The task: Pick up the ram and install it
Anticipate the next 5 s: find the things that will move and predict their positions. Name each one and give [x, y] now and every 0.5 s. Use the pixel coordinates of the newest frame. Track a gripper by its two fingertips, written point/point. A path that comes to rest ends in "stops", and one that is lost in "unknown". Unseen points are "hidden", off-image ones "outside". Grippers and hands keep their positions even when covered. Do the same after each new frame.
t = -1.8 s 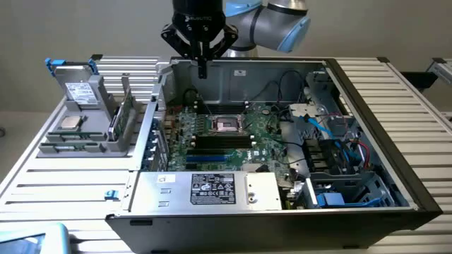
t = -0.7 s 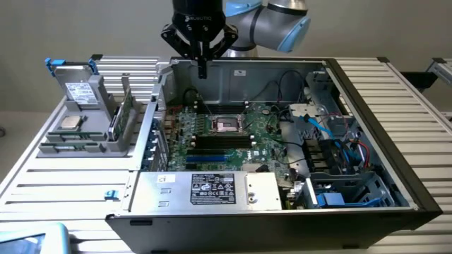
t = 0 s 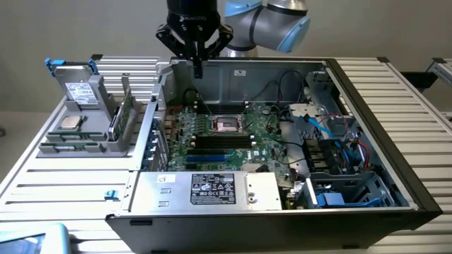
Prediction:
gripper: [200, 74]/[200, 74] [191, 74]/[191, 74] [180, 75]/[179, 75] [169, 75]/[168, 75] [157, 75]/[157, 75] [145, 75]/[145, 75] [133, 75]/[133, 75] [121, 75]/[121, 75] [110, 75]/[109, 75] [98, 75]/[97, 75] [86, 76]/[85, 76]

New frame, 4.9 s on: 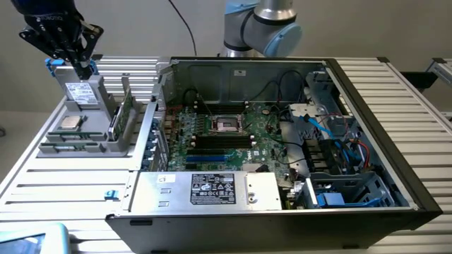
gripper: [88, 76]/[88, 76] [76, 76]/[76, 76] [66, 76]/[65, 76] [54, 77]/[54, 77] [44, 78]/[44, 78] [38, 79]/[38, 79] [38, 78]/[38, 78] stops

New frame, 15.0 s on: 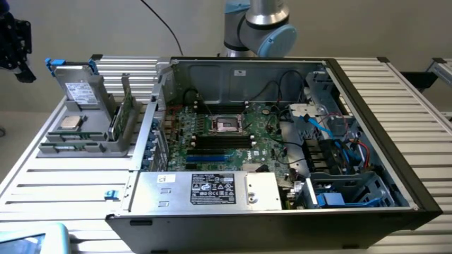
gripper: [28, 80]/[28, 80] [28, 80]/[28, 80] [28, 80]/[28, 80] [31, 78]/[26, 82] [33, 75]/[23, 85] [36, 76]/[23, 87] [39, 79]/[27, 91] [41, 84]/[29, 96] [44, 88]/[33, 101] [48, 92]/[37, 104] [50, 96]/[40, 108]

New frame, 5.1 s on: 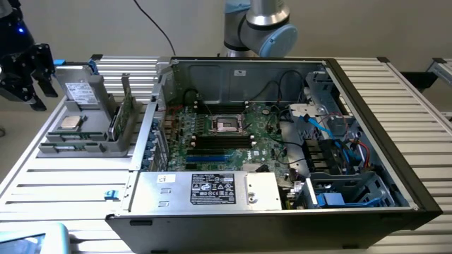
gripper: [51, 96]/[40, 108] [54, 100]/[44, 112] [55, 101]/[44, 113] [56, 102]/[45, 114] [58, 105]/[48, 117] [59, 109]/[50, 121] [61, 112]/[52, 125] [64, 115]/[55, 128] [65, 119]/[56, 131] [68, 122]/[59, 134] [70, 125]/[61, 137]

